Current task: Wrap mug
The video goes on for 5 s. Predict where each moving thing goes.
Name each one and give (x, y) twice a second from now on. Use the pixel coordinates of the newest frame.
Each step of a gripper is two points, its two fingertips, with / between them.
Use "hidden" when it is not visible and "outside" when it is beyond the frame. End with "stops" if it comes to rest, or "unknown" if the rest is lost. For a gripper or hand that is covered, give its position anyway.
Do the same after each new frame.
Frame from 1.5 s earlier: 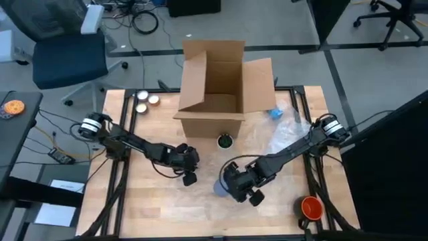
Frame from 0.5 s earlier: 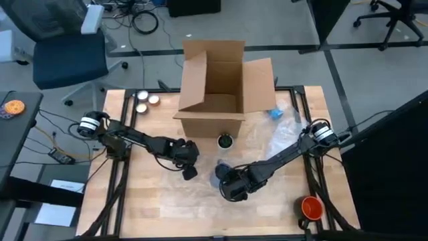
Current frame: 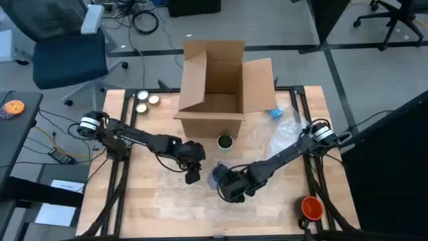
blue mug: (217, 179) (217, 179) (217, 179) (217, 179) (208, 177) (200, 174) stops
clear bubble wrap sheet: (219, 190) (219, 190) (219, 190) (219, 190) (209, 187) (201, 184) stops
left gripper: (198, 165)/(196, 167) (193, 163)/(191, 166) (188, 162)/(186, 165) (184, 167)/(182, 169) (175, 166)/(173, 169) (169, 165)/(167, 168) (181, 169)/(180, 175) (187, 172)/(187, 179) stops
right gripper: (217, 175)/(220, 170) (220, 179)/(224, 175) (222, 183)/(229, 180) (239, 179)/(247, 177) (248, 177)/(255, 177) (253, 173)/(258, 177) (252, 167)/(255, 175) (248, 169)/(251, 179) (246, 171)/(249, 180) (247, 174)/(248, 178) (235, 174)/(235, 177)

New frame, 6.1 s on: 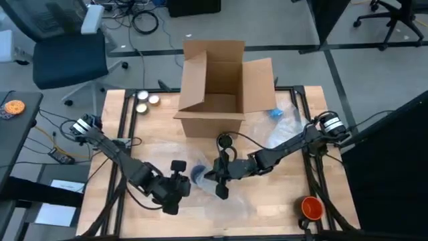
clear bubble wrap sheet: (200, 183) (200, 183) (200, 183) (200, 183) (198, 183) (196, 183) (191, 183) (187, 183) stops
left gripper: (187, 180)/(187, 188) (196, 174)/(195, 182) (200, 173)/(198, 181) (203, 173)/(201, 181) (202, 173)/(200, 178) (200, 172)/(199, 176) (196, 170)/(196, 174) (195, 169)/(195, 172) stops
right gripper: (204, 175)/(204, 177) (204, 176)/(204, 178) (204, 176)/(204, 178) (205, 176)/(205, 178) (205, 178)/(205, 180) (209, 182)/(209, 184) (226, 198)/(227, 200) (228, 211)/(228, 213) (214, 217)/(215, 220) (208, 215)/(209, 221) (207, 208)/(208, 221)

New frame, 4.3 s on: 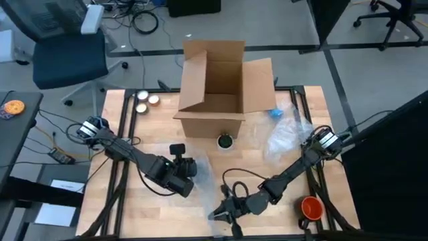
left gripper: (195, 167)/(195, 171) (195, 167)/(195, 170) (195, 166)/(195, 169) (193, 165)/(193, 169) (187, 167)/(187, 172) (179, 173)/(180, 179) (175, 178)/(176, 184) (173, 186)/(174, 193) (173, 202)/(171, 208) (179, 212)/(175, 216) (184, 216)/(181, 219)
right gripper: (208, 216)/(209, 219) (208, 213)/(209, 225) (205, 201)/(205, 214) (196, 173)/(196, 184) (189, 174)/(190, 177) (196, 172)/(197, 175) (201, 170)/(202, 172) stops

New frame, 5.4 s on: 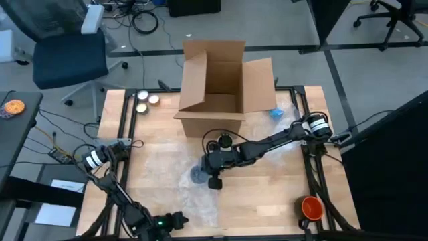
clear bubble wrap sheet: (185, 182) (185, 182) (184, 181) (184, 181) (183, 180) (183, 178) (183, 175) stops
left gripper: (189, 220)/(187, 222) (190, 216)/(188, 218) (191, 212)/(190, 214) (192, 209)/(191, 211) (196, 206)/(195, 208) (196, 195)/(197, 196) (193, 172)/(195, 173) (192, 161)/(194, 163) (191, 155)/(193, 157) (193, 153)/(195, 154) (193, 151)/(195, 153)
right gripper: (201, 167)/(202, 170) (201, 169)/(202, 172) (201, 171)/(202, 174) (201, 173)/(201, 175) (199, 174)/(199, 176) (198, 175)/(198, 177) (199, 174)/(199, 176) (200, 171)/(201, 173) (202, 168)/(203, 171) (200, 173)/(201, 175) (194, 174)/(195, 177)

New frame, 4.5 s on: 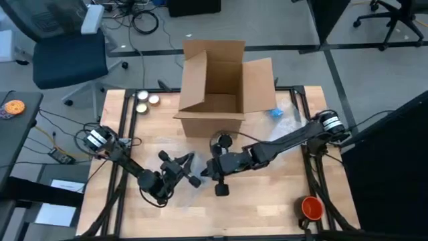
blue mug: (198, 174) (198, 174) (198, 174) (198, 174) (198, 174) (198, 174) (198, 174) (201, 173) (205, 172) (209, 171) (212, 171)
clear bubble wrap sheet: (183, 172) (183, 172) (183, 172) (183, 172) (183, 172) (183, 172) (183, 172) (184, 172) (187, 173) (191, 175) (195, 178)
left gripper: (193, 153)/(195, 154) (193, 151)/(195, 153) (194, 154)/(196, 156) (191, 149)/(193, 151) (190, 155)/(192, 157) (188, 160)/(190, 162) (182, 164)/(184, 166) (173, 169)/(174, 172) (173, 169)/(174, 172) (178, 171)/(179, 174) (189, 175)/(190, 178)

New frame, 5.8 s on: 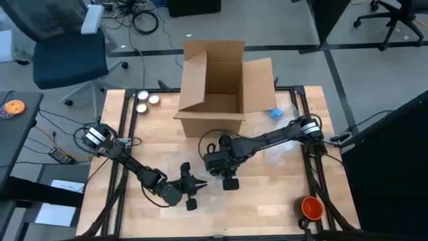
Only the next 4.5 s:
blue mug: (216, 171) (217, 171) hidden hidden hidden hidden (227, 173) stops
left gripper: (207, 181)/(207, 185) (207, 181)/(207, 185) (205, 179)/(205, 182) (195, 170)/(196, 173) (193, 170)/(193, 172) (191, 173)/(192, 175) (191, 174)/(191, 176) (191, 174)/(192, 176) (190, 172)/(191, 174) (188, 169)/(189, 171)
right gripper: (211, 170)/(212, 173) (210, 165)/(211, 169) (212, 170)/(213, 174) (220, 171)/(221, 174) (223, 170)/(225, 173) (222, 170)/(224, 173) (222, 176)/(224, 179) (222, 177)/(225, 180) (222, 176)/(223, 180) (217, 180)/(218, 185)

